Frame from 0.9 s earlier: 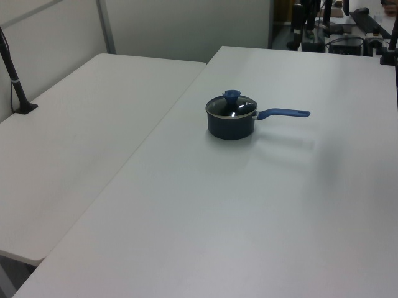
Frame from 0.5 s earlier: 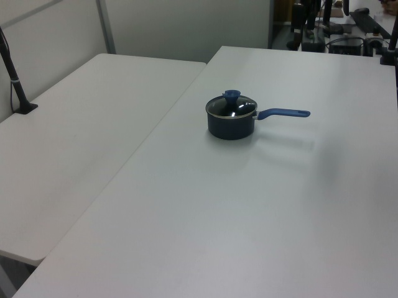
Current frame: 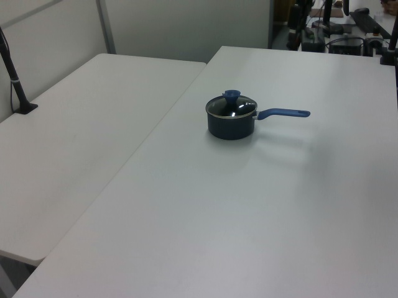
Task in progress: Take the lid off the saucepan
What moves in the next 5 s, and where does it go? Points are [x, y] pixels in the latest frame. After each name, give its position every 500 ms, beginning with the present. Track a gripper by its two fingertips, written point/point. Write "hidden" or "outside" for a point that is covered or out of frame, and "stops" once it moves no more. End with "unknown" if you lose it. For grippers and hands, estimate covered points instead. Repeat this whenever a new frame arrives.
glass lid with blue knob: [231, 105] [231, 105] [231, 105] [231, 105] [231, 104] [239, 93] [266, 104] [292, 134] [295, 156] [292, 163] [292, 163]
gripper: [304, 29]/[294, 41] [261, 56]/[250, 67] [243, 81]/[228, 91] [239, 91]/[224, 101] [236, 93]/[225, 100] [237, 84]/[225, 90] [268, 76]/[259, 85] [291, 124]/[286, 136] [291, 142]/[289, 156] [288, 121]/[283, 141] [289, 55]/[278, 71]

